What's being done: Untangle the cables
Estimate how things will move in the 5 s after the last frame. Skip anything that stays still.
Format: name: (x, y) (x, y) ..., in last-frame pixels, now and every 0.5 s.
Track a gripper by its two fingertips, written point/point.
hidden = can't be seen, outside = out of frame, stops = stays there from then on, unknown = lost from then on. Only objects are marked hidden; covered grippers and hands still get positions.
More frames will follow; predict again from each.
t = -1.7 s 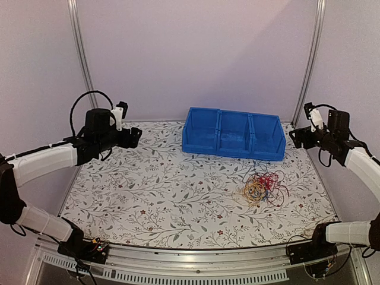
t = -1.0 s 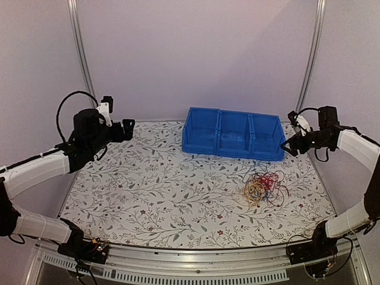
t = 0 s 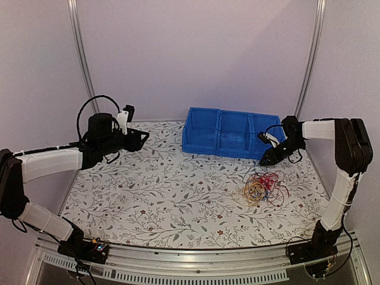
blue cable: (256, 173) (255, 165) (253, 156) (252, 148) (255, 101) (262, 112) (264, 124) (264, 137) (264, 142) stops
robot's left gripper: (138, 132)/(149, 135) (160, 138)/(175, 146) (231, 130)/(248, 141) (232, 133)/(247, 140) (203, 165)/(207, 166) (191, 159)/(199, 161) (189, 165)/(198, 169) (195, 171)/(204, 176) (224, 180)/(231, 185) (240, 198)/(242, 200) (248, 196)/(251, 199)
robot's right gripper: (261, 164)/(264, 162) (263, 146)/(263, 146) (260, 136)/(260, 136) (260, 137)/(260, 137) (279, 77)/(279, 77) (268, 98)/(268, 98) (269, 112)/(269, 112) (267, 126)/(273, 123) (266, 156)/(269, 153) (263, 173)/(264, 171) (262, 172)/(262, 171)

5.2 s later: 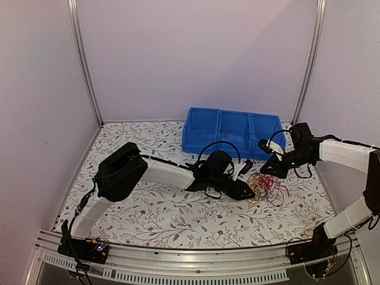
blue cable: (263, 192) (263, 192) (262, 191) (244, 180) (239, 180) (239, 180) (259, 123) (248, 125) (244, 150) (243, 160) (244, 155)
red cable: (274, 189) (274, 189) (273, 190) (259, 189) (255, 189) stops
red cable: (266, 180) (266, 181) (265, 182) (251, 179) (248, 179) (248, 183) (246, 182) stops
bundle of yellow, red and blue cables: (262, 188) (262, 187) (261, 187) (246, 179) (242, 182) (242, 184) (239, 186) stops
robot's left gripper: (249, 193)/(253, 195) (247, 186)/(250, 186) (250, 185)/(250, 185) (241, 158)/(241, 158) (241, 164)/(241, 164) (242, 168)/(242, 168) (260, 109)/(260, 109) (242, 84)/(242, 84) (239, 134)/(239, 134) (243, 145)/(243, 145) (243, 145)/(244, 145)
robot's right gripper: (261, 171)/(262, 170) (261, 172)/(262, 170) (261, 172)/(262, 170) (257, 174)/(257, 162) (246, 162)/(245, 150) (244, 174)/(244, 164) (238, 182)/(239, 180) (246, 175)/(247, 171) (257, 154)/(258, 143) (253, 149)/(250, 134) (248, 144)/(248, 142)

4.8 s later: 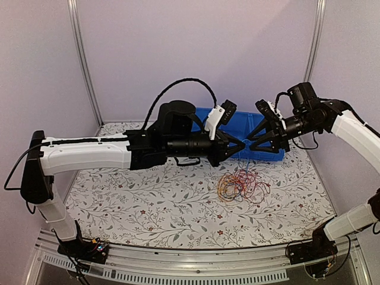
blue cable: (243, 161) (246, 144) (249, 127) (253, 118) (272, 103) (282, 96) (278, 101) (273, 118) (269, 132) (265, 141) (265, 141)
robot's left gripper: (243, 145)/(243, 145) (243, 138)/(246, 140) (214, 162)/(215, 162) (197, 166)/(203, 167) (192, 166)/(203, 170) (195, 170)/(206, 174) (196, 170)/(207, 175) (196, 171)/(206, 176) (195, 173)/(206, 177) (198, 147)/(211, 153) (188, 148)/(201, 158)
robot's right gripper: (250, 148)/(248, 139) (249, 129)/(249, 128) (265, 104)/(265, 104) (271, 98)/(271, 98) (284, 83)/(284, 83) (289, 73)/(289, 73) (285, 86)/(285, 86) (281, 104)/(281, 104) (274, 124)/(280, 123) (282, 123)/(289, 121) (280, 133)/(289, 133)

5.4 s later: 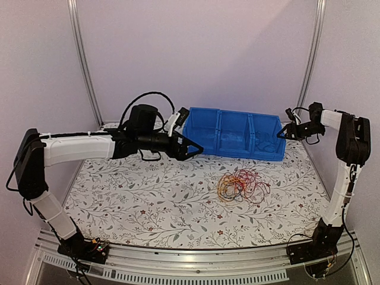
red cable: (255, 189) (255, 189) (255, 189) (255, 189) (255, 189) (255, 190) (254, 190) (255, 182) (257, 166) (266, 133) (281, 90)
bundle of yellow, red and blue cables: (237, 186) (237, 186) (237, 186) (237, 186) (237, 186) (237, 186) (237, 186) (237, 186) (236, 186) (233, 188) (229, 191)
robot's left gripper: (191, 144)/(202, 150) (191, 153)/(201, 157) (186, 151)/(197, 155) (180, 137)/(195, 142) (207, 160)/(223, 170) (214, 160)/(231, 169) (222, 158)/(237, 169) (223, 157)/(239, 170) (235, 153)/(253, 168) (238, 169)/(245, 173) (230, 176)/(235, 180)
robot's right gripper: (278, 136)/(285, 137) (281, 126)/(287, 127) (262, 135)/(270, 134) (274, 134)/(283, 127) (265, 180)/(269, 173) (258, 185)/(261, 180) (260, 186)/(263, 178) (259, 186)/(259, 186) (260, 157)/(260, 157) (281, 84)/(281, 84) (302, 37)/(302, 37)

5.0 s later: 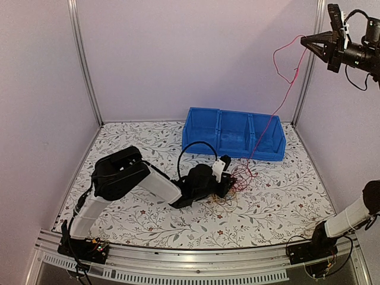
red cable: (280, 95) (292, 48) (297, 65) (279, 90) (268, 91) (247, 91) (239, 109) (235, 128) (234, 137) (233, 141) (233, 141)
red cable: (239, 181) (232, 187) (227, 189) stops
bundle of yellow, red and blue cables: (230, 191) (224, 195) (220, 196) stops
robot's left gripper: (230, 176)/(235, 180) (225, 186)/(228, 188) (218, 169)/(227, 175) (218, 161)/(229, 167) (204, 159)/(216, 165) (178, 167)/(191, 172) (175, 169)/(188, 174) (175, 171)/(188, 176) (177, 172)/(191, 177) (186, 168)/(193, 169) (187, 174)/(211, 181)
robot's right gripper: (302, 41)/(302, 40) outside (300, 36)/(300, 36) (291, 57)/(291, 57) (278, 58)/(278, 58) (256, 57)/(256, 57) (246, 84)/(246, 84) (238, 114)/(238, 114) (235, 123)/(241, 121) (246, 111)/(251, 106) (245, 163)/(247, 157)

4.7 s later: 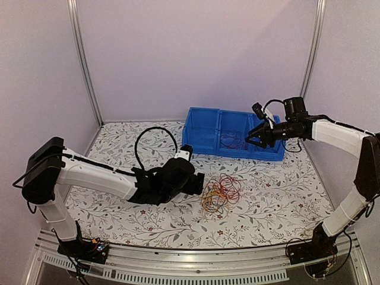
red cable: (226, 188) (226, 188) (226, 188) (226, 187) (228, 177) (232, 161) (236, 126) (248, 97) (238, 137) (234, 172) (236, 183)
bundle of yellow, red and blue cables: (220, 196) (220, 196) (220, 196) (220, 196) (220, 196) (221, 195) (218, 193) (222, 189) (218, 187) stops
robot's left gripper: (179, 171)/(203, 176) (199, 173)/(222, 183) (180, 165)/(204, 171) (165, 170)/(188, 173) (202, 157)/(218, 165) (229, 158)/(239, 163) (225, 161)/(228, 161) (222, 173)/(225, 172) (202, 171)/(204, 171) (207, 160)/(208, 161) (214, 167)/(217, 168)
robot's right gripper: (246, 140)/(249, 134) (245, 166)/(248, 159) (242, 181)/(244, 173) (240, 179)/(240, 179) (241, 151)/(241, 150) (245, 122)/(245, 121) (262, 71)/(262, 70) (301, 9)/(301, 9) (286, 66)/(286, 65) (279, 175)/(279, 173) (264, 167)/(267, 154)

